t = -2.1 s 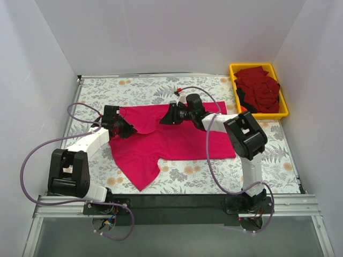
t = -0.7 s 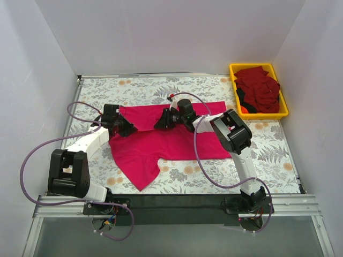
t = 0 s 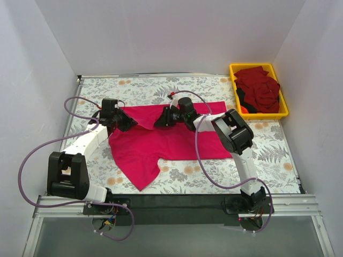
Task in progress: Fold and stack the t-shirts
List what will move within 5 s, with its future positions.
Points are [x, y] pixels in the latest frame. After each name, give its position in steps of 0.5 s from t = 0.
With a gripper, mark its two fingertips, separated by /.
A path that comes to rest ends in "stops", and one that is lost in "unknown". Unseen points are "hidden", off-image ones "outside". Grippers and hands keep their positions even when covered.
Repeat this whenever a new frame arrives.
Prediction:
robot's left gripper: [137, 124]/[138, 122] [137, 124]/[138, 122] [137, 124]/[138, 122] [137, 124]/[138, 122] [135, 128]/[136, 127] [133, 140]/[134, 138] [122, 134]/[131, 124] [117, 115]/[124, 108] [116, 113]/[119, 110] [111, 112]/[116, 105] [108, 111]/[114, 104]
robot's right gripper: [154, 124]/[156, 124] [152, 124]/[155, 124] [154, 127]/[157, 127] [153, 128]/[154, 128] [156, 124]/[157, 124] [158, 127]/[158, 127] [170, 118]/[176, 118] [206, 100]/[212, 101] [210, 104]/[216, 105] [211, 103]/[217, 104] [210, 99]/[216, 100]

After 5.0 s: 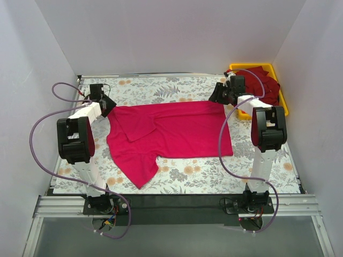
magenta t-shirt: [164, 135] [164, 135] [163, 134] [163, 134] [163, 134] [163, 134] [163, 134] [164, 135] [164, 131] [165, 128] [165, 127]
robot's left gripper: [109, 112]/[114, 106] [110, 117]/[113, 114] [108, 115]/[116, 107] [102, 137]/[111, 126] [107, 155]/[113, 148] [110, 158]/[114, 154] [111, 156]/[113, 154] [111, 156]/[112, 155] [109, 143]/[110, 142] [110, 138]/[111, 136] [111, 137]/[112, 136]
robot's right gripper: [210, 99]/[216, 100] [211, 105]/[217, 106] [214, 101]/[220, 102] [218, 125]/[232, 126] [224, 148]/[238, 150] [226, 152]/[237, 155] [227, 153]/[233, 155] [233, 156]/[234, 156] [233, 141]/[234, 141] [232, 131]/[233, 131] [230, 130]/[231, 130]

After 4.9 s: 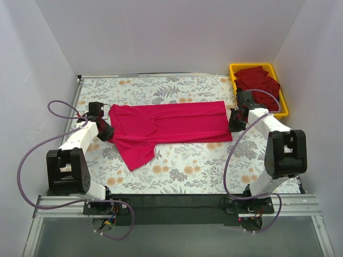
robot's left gripper: [111, 138]/[112, 136] [111, 135]/[112, 133] [111, 133]/[113, 132] [108, 137]/[117, 127] [111, 150]/[122, 139] [124, 164]/[133, 156] [127, 165]/[133, 159] [129, 162]/[131, 161] [127, 129]/[129, 128] [131, 109]/[133, 109] [135, 110]/[137, 110]
robot's right gripper: [230, 131]/[231, 131] [230, 128]/[232, 129] [229, 128]/[230, 128] [223, 127]/[231, 129] [190, 131]/[196, 130] [162, 154]/[167, 153] [152, 154]/[156, 153] [153, 153]/[154, 153] [150, 136]/[151, 136] [151, 124]/[152, 124] [156, 123]/[157, 123]

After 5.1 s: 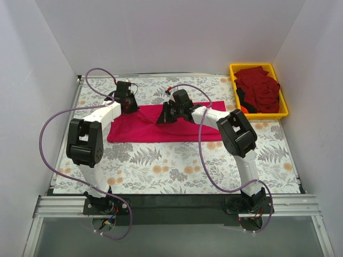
robot's left gripper: [135, 110]/[137, 110] [132, 107]/[145, 101] [134, 122]/[145, 110] [137, 123]/[147, 112] [140, 120]/[149, 109] [144, 109]/[153, 98] [151, 106]/[161, 96] [145, 103]/[158, 96] [157, 120]/[169, 118] [160, 118]/[174, 117] [110, 137]/[122, 128]
robot's right gripper: [157, 122]/[158, 122] [160, 121]/[169, 120] [188, 124]/[203, 121] [200, 128]/[216, 125] [202, 130]/[218, 127] [203, 129]/[219, 127] [203, 129]/[217, 127] [202, 130]/[216, 127] [203, 130]/[217, 128] [206, 131]/[220, 129] [224, 132]/[233, 135]

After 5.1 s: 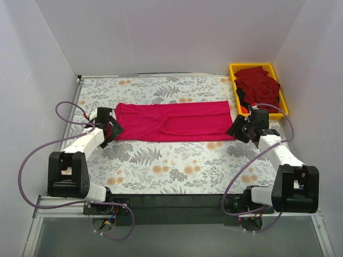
robot's left gripper: [108, 143]/[120, 133] [113, 143]/[123, 136] [114, 141]/[118, 137] [106, 143]/[114, 135] [129, 127]/[144, 119] [157, 139]/[166, 137] [157, 140]/[166, 138] [157, 140]/[166, 138] [154, 142]/[166, 140] [137, 128]/[148, 122] [113, 137]/[121, 131]
robot's right gripper: [226, 133]/[234, 136] [228, 134]/[232, 137] [227, 135]/[230, 137] [230, 137]/[233, 139] [200, 123]/[212, 124] [184, 134]/[194, 126] [182, 135]/[192, 126] [185, 127]/[195, 118] [200, 114]/[211, 108] [216, 124]/[226, 125] [222, 133]/[230, 136]

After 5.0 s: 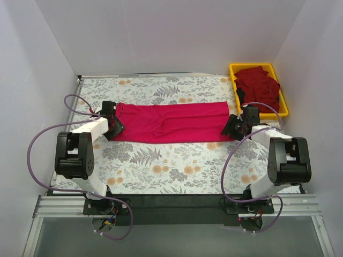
magenta t-shirt: [174, 123] [167, 125] [166, 130] [164, 135] [163, 137] [164, 136] [165, 135] [160, 133] [159, 130] stops
robot's left gripper: [113, 137]/[121, 131] [104, 134]/[114, 125] [123, 126]/[136, 117] [127, 118]/[139, 112] [127, 103]/[144, 99] [127, 99]/[143, 92] [131, 110]/[144, 105] [137, 100]/[149, 95] [134, 103]/[150, 98] [146, 146]/[164, 140] [145, 175]/[160, 172]
robot's right gripper: [222, 133]/[230, 136] [221, 136]/[230, 139] [212, 140]/[221, 139] [199, 157]/[208, 154] [178, 185]/[184, 178] [194, 148]/[201, 144] [200, 156]/[206, 153] [193, 170]/[199, 167] [191, 159]/[199, 155] [200, 151]/[208, 149] [199, 153]/[205, 151]

